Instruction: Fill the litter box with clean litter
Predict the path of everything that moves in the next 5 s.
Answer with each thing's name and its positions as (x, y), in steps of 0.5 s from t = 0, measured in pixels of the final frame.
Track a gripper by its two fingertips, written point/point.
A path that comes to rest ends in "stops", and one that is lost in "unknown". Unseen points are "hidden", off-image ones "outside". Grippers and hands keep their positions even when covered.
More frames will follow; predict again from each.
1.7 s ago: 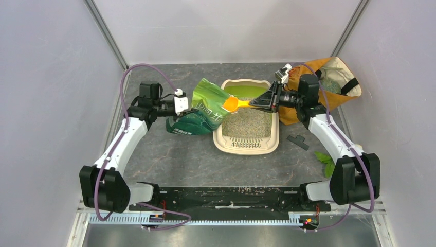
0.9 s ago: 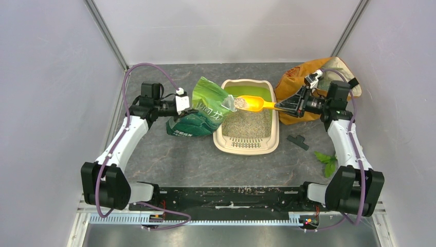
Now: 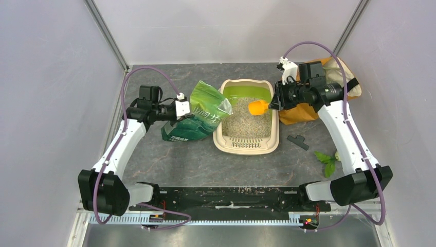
green litter bag: (198, 115) (195, 119) (189, 129) (185, 130) (183, 132) (181, 130) (179, 126) (189, 117) (198, 108) stops
orange scoop: (264, 107) (245, 107) (223, 117) (206, 119) hidden (200, 125) (196, 119) (210, 113) (223, 108) (231, 104) (239, 102)
robot's left gripper: (195, 115)/(195, 115) (194, 118)/(194, 118) (189, 125)/(189, 125) (189, 129)/(189, 129) (189, 129)/(189, 129) (188, 127)/(188, 127) (187, 120)/(187, 120) (193, 110)/(193, 110) (198, 106)/(198, 106) stops
robot's right gripper: (270, 106)/(274, 105) (257, 101)/(260, 100) (228, 112)/(231, 111) (206, 123)/(210, 120) (202, 129)/(205, 127) (196, 126)/(199, 127) (193, 117)/(195, 119) (211, 109)/(212, 110) (232, 107)/(232, 109) (240, 107)/(240, 110) (249, 106)/(249, 108)

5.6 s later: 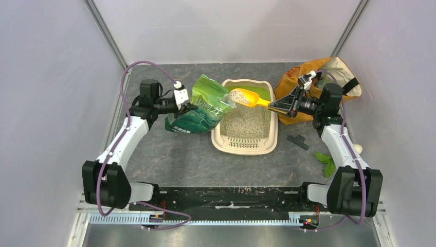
green litter bag: (201, 108) (199, 108) (194, 109) (192, 115) (193, 122) (192, 127) (193, 130) (191, 130) (190, 129) (191, 121) (194, 116)
orange scoop: (251, 100) (260, 104) (267, 104) (260, 105) (240, 103) (235, 116) (218, 122) (213, 127) (214, 127) (209, 116) (220, 111)
robot's left gripper: (198, 107)/(198, 107) (197, 106)/(197, 106) (191, 108)/(191, 108) (190, 113)/(190, 113) (190, 119)/(190, 119) (192, 122)/(192, 122) (193, 125)/(193, 125) (193, 126)/(193, 126) (194, 125)/(194, 125) (194, 115)/(194, 115) (194, 111)/(194, 111)
robot's right gripper: (269, 105)/(269, 107) (276, 107)/(277, 109) (271, 109)/(275, 109) (269, 106)/(273, 105) (254, 104)/(257, 104) (243, 115)/(246, 114) (219, 119)/(223, 117) (208, 129)/(211, 127) (206, 132)/(209, 131) (209, 116)/(211, 116) (225, 112)/(227, 113)

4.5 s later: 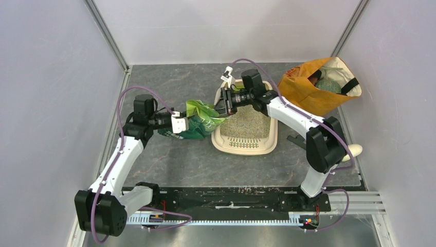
green litter bag: (191, 121) (194, 116) (197, 111) (195, 110) (195, 111) (194, 110) (186, 105) (173, 97) (159, 90) (157, 90) (160, 96)
orange scoop: (209, 116) (220, 111) (230, 107) (237, 103) (243, 105) (258, 105) (257, 103) (239, 104) (209, 108) hidden (209, 134)
robot's left gripper: (194, 115)/(194, 115) (194, 111)/(194, 111) (194, 109)/(194, 109) (193, 109)/(193, 109) (192, 109)/(192, 109) (191, 109)/(191, 109) (185, 106)/(185, 106) (168, 94)/(168, 94) (154, 87)/(154, 87) (152, 88)/(152, 88) (153, 97)/(153, 97)
robot's right gripper: (209, 116)/(211, 116) (225, 112)/(227, 113) (240, 109)/(241, 110) (252, 108)/(253, 110) (263, 111)/(263, 112) (274, 105)/(277, 106) (263, 116)/(267, 113) (244, 103)/(249, 100) (203, 117)/(208, 114) (196, 129)/(206, 124) (192, 124)/(206, 114)

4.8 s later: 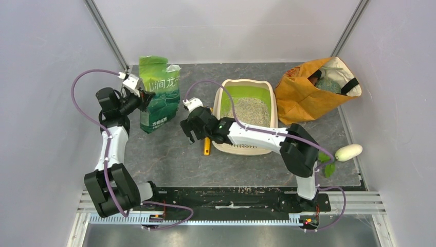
green litter bag: (159, 93) (162, 102) (166, 109) (168, 111) (168, 110) (169, 113) (171, 120) (172, 126) (172, 129) stops
robot's left gripper: (155, 93)/(155, 93) (153, 102)/(153, 102) (160, 110)/(160, 110) (160, 110)/(160, 110) (160, 110)/(160, 110) (160, 109)/(160, 109) (153, 101)/(162, 115) (154, 99)/(162, 115) (163, 111)/(163, 111) stops
robot's right gripper: (190, 134)/(205, 124) (200, 105)/(209, 92) (192, 108)/(195, 94) (193, 104)/(195, 92) (196, 101)/(195, 90) (194, 96)/(194, 96) (195, 101)/(195, 101) (194, 111)/(194, 111) (197, 121)/(197, 110) (191, 125)/(191, 115) (190, 125)/(190, 125)

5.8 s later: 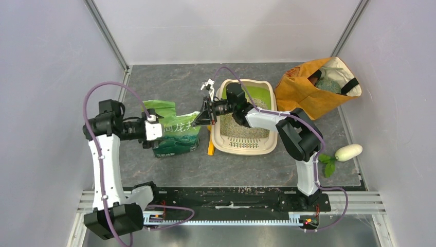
robot's left gripper: (164, 118)/(166, 138) (167, 123)/(167, 135) (167, 130)/(167, 130) (166, 129)/(166, 129) (164, 127)/(164, 127) (165, 127)/(165, 127) (165, 125)/(165, 125) (177, 117)/(178, 135) (187, 116)/(187, 128) (177, 117)/(178, 127) (171, 128)/(171, 129)
robot's right gripper: (192, 125)/(192, 125) (192, 127)/(192, 126) (195, 122)/(194, 119) (196, 115)/(196, 115) (204, 116)/(206, 112) (205, 123)/(208, 112) (192, 125)/(192, 123) (191, 123)/(191, 123) (191, 124)/(191, 124) (194, 122)/(194, 122) (195, 116)/(195, 111)

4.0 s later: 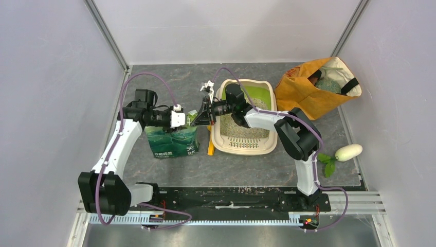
robot's left gripper: (187, 117)/(187, 128) (175, 118)/(176, 128) (171, 129)/(171, 129) (170, 126)/(170, 131) (166, 129)/(166, 129) stops
robot's right gripper: (191, 124)/(191, 124) (194, 121)/(194, 121) (195, 115)/(195, 110) (193, 115)/(194, 113) (192, 114)/(192, 114) (202, 118)/(204, 115) (194, 126)/(192, 110) (190, 131)/(188, 122) (194, 130)/(192, 120) (195, 126)/(195, 126) (195, 126)/(195, 126)

